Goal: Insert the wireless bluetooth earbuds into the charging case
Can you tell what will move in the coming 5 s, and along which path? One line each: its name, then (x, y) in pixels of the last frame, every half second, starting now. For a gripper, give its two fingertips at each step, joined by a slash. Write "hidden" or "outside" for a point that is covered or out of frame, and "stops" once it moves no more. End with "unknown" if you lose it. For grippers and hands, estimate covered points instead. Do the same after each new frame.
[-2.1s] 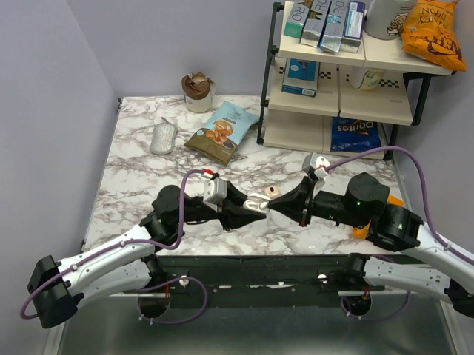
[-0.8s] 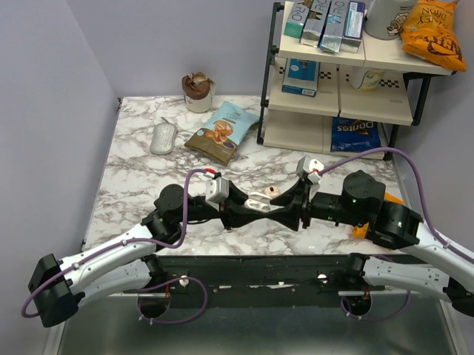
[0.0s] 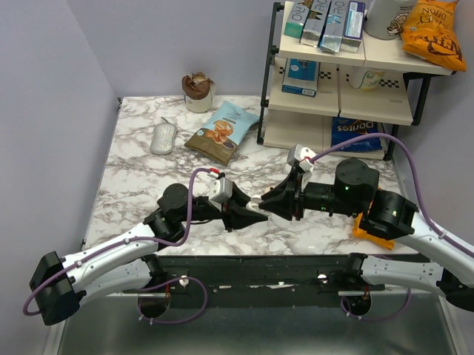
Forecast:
robot's right gripper: (259, 204)/(261, 197) (262, 208)/(266, 197) (259, 210)/(262, 201) (258, 207)/(260, 200) (258, 203)/(258, 203) (261, 203)/(261, 203) (264, 202)/(264, 202) (262, 204)/(262, 204) (261, 208)/(261, 205) (272, 199)/(276, 187) (262, 193)/(269, 184)

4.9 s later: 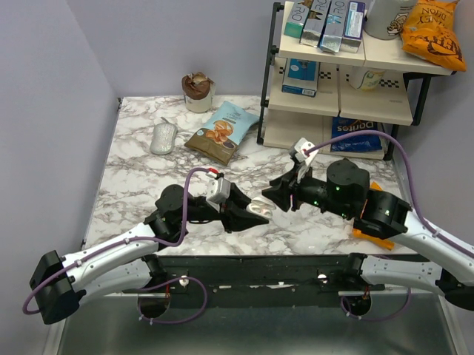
white charging case: (261, 208) (260, 212) (252, 193) hidden hidden (221, 178) (221, 178) hidden (221, 178) stops
robot's left gripper: (270, 212)/(269, 220) (270, 211)/(270, 219) (263, 196)/(266, 202) (230, 190)/(235, 189) (224, 182)/(230, 180) (209, 182)/(219, 180) (188, 180)/(209, 173) (223, 191)/(244, 188) (211, 194)/(234, 189) (205, 198)/(227, 193) (203, 199)/(226, 194)
robot's right gripper: (263, 191)/(269, 182) (262, 201)/(266, 192) (277, 183)/(287, 176) (274, 192)/(285, 186) (274, 192)/(285, 187) (275, 194)/(287, 188) (276, 195)/(295, 188) (280, 186)/(299, 185) (267, 197)/(287, 194) (262, 193)/(281, 188) (262, 192)/(280, 187)

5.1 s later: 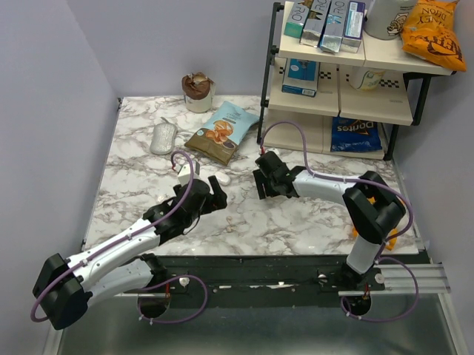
robot's left gripper: (203, 200)/(226, 195) (203, 201)/(225, 196) (202, 201)/(225, 197) (200, 202)/(222, 199) (200, 203)/(222, 200) (200, 204)/(222, 201) (215, 191)/(237, 194) (235, 192)/(256, 200) (243, 200)/(258, 209) (247, 203)/(257, 206) (252, 187)/(262, 183)
robot's right gripper: (263, 193)/(280, 188) (263, 194)/(276, 190) (257, 201)/(270, 196) (247, 223)/(254, 212) (244, 214)/(251, 202) (246, 210)/(257, 194) (265, 187)/(285, 179) (273, 198)/(293, 191) (278, 198)/(298, 191) (281, 199)/(300, 192) (286, 196)/(305, 192)

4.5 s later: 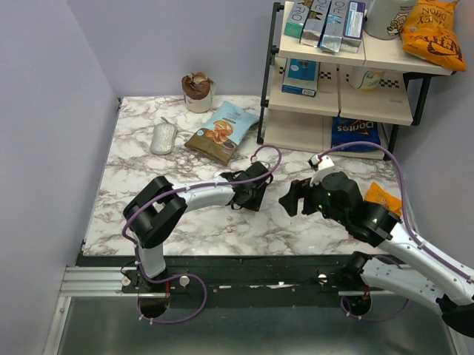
beige charging case: hidden hidden hidden (257, 183) hidden hidden hidden hidden hidden hidden (265, 205)
robot's left gripper: (247, 203)/(257, 206) (252, 187)/(262, 183) (244, 185)/(262, 173) (229, 171)/(251, 178) (243, 175)/(254, 193) (249, 173)/(256, 192) (255, 169)/(260, 188) (256, 171)/(260, 189) (257, 176)/(261, 187) (250, 178)/(258, 188) (264, 196)/(271, 210)
robot's right gripper: (281, 199)/(300, 192) (286, 196)/(305, 192) (288, 197)/(307, 194) (293, 198)/(312, 192) (289, 201)/(308, 194) (292, 206)/(308, 198) (299, 211)/(313, 201) (299, 212)/(313, 201) (300, 211)/(314, 201) (300, 204)/(315, 197) (280, 204)/(299, 196)

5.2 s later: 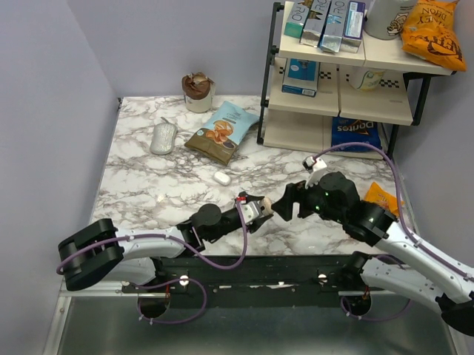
beige charging case: (265, 205) (264, 204) (263, 204) (263, 205) (264, 205) (262, 205) (264, 202) (266, 198) (273, 195) (268, 200) (262, 204)
robot's left gripper: (266, 199)/(273, 213) (265, 199)/(273, 214) (264, 199)/(272, 214) (262, 199)/(270, 214) (261, 198)/(269, 213) (259, 197)/(268, 212) (258, 196)/(267, 212) (253, 190)/(270, 213) (248, 179)/(261, 206) (261, 203)/(263, 227) (266, 206)/(267, 224)
robot's right gripper: (272, 205)/(291, 197) (266, 206)/(284, 198) (266, 205)/(284, 197) (269, 201)/(288, 194) (271, 198)/(288, 190) (266, 200)/(276, 195) (267, 199)/(267, 199) (271, 192)/(271, 192) (281, 188)/(281, 188) (272, 191)/(272, 191) (266, 195)/(266, 195)

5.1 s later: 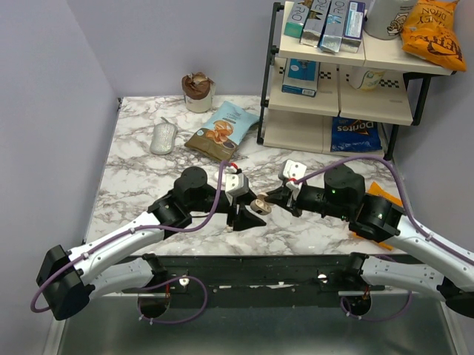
beige charging case: (261, 205) (261, 205) (261, 205) (261, 205) (251, 202) (227, 194) (218, 192) (213, 192) stops
robot's left gripper: (266, 206)/(267, 223) (266, 206)/(267, 220) (265, 206)/(266, 218) (265, 208)/(265, 214) (261, 204)/(262, 210) (228, 195)/(232, 200) (225, 194)/(228, 198) (219, 193)/(223, 198) stops
robot's right gripper: (265, 195)/(265, 195) (264, 196)/(264, 196) (265, 196)/(265, 196) (264, 196)/(264, 196) (262, 202)/(269, 185) (260, 187)/(272, 179) (238, 215)/(248, 209) (226, 217)/(234, 212) (226, 219)/(234, 214) (224, 219)/(232, 214) (225, 219)/(229, 217)

